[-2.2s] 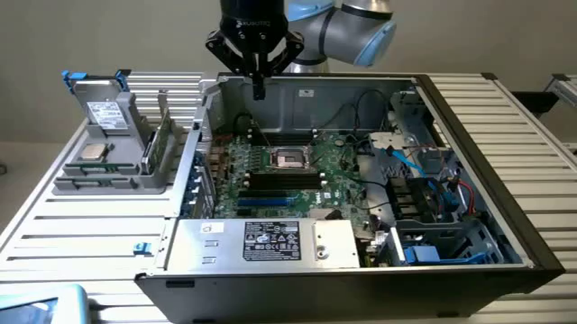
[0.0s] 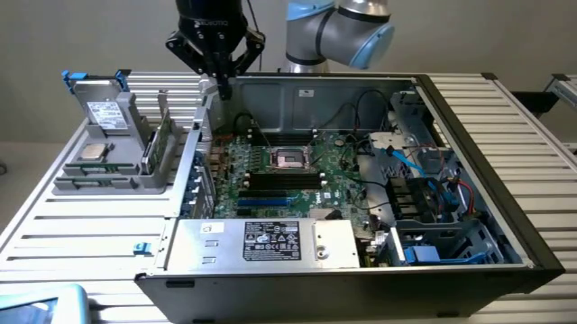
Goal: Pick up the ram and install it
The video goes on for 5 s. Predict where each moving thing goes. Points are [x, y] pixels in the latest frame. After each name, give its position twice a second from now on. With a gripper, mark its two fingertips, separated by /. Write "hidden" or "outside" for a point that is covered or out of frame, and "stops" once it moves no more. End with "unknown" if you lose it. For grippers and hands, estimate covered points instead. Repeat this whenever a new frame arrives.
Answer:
gripper: [224, 95]/[223, 95] [209, 95]/[208, 95] [193, 95]/[193, 95] [178, 95]/[178, 95] [163, 96]/[163, 96] [149, 96]/[148, 96] [135, 96]/[134, 95] [122, 94]/[122, 94] [110, 93]/[110, 93] [98, 93]/[97, 93] [85, 93]/[85, 93]

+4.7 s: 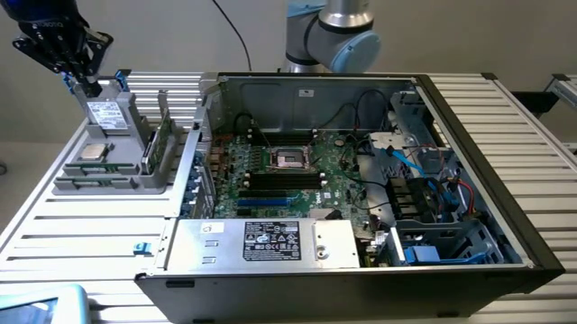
gripper: [93, 93]/[93, 93] [80, 92]/[79, 92] [67, 93]/[66, 93] [64, 96]/[64, 96] stops

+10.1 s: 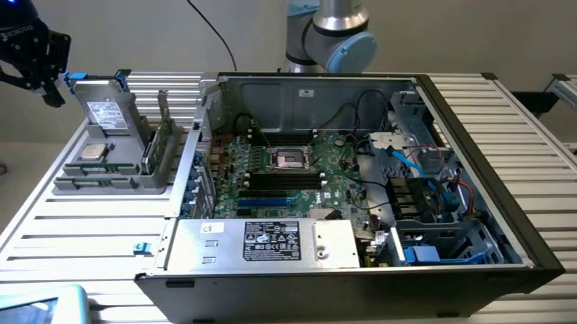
gripper: [57, 103]/[56, 103] [57, 103]/[57, 104] [58, 104]/[57, 104] [58, 104]/[58, 104] [59, 104]/[58, 104] [59, 104]/[58, 104] [60, 103]/[57, 105] [63, 99]/[53, 109] [67, 102]/[55, 113] [70, 106]/[58, 118] [76, 110]/[65, 122]

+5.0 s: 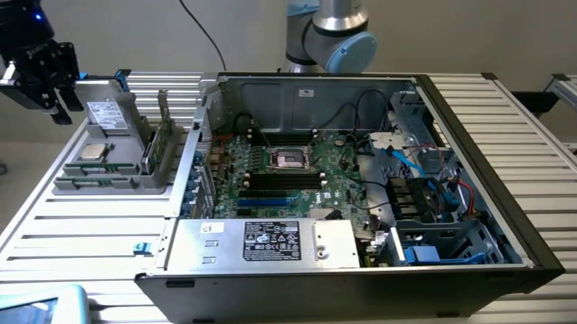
gripper: [76, 110]/[65, 122] [79, 115]/[68, 127] [81, 119]/[71, 131] [83, 124]/[73, 136] [84, 130]/[74, 142] [87, 134]/[77, 146] [88, 138]/[79, 151] [90, 144]/[80, 156] [93, 148]/[84, 160] [96, 151]/[87, 163] [96, 152]/[87, 165]

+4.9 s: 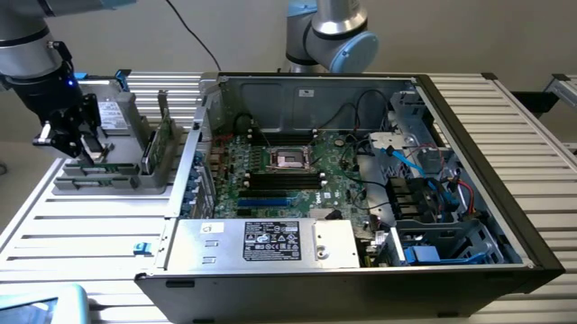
gripper: [96, 151]/[87, 164] [97, 155]/[88, 168] [99, 159]/[91, 171] [101, 162]/[93, 175] [102, 166]/[94, 179] [103, 168]/[95, 181] [105, 171]/[97, 184] [106, 173]/[98, 186] [104, 178]/[100, 183] [101, 177]/[100, 178] [96, 169]/[95, 171]

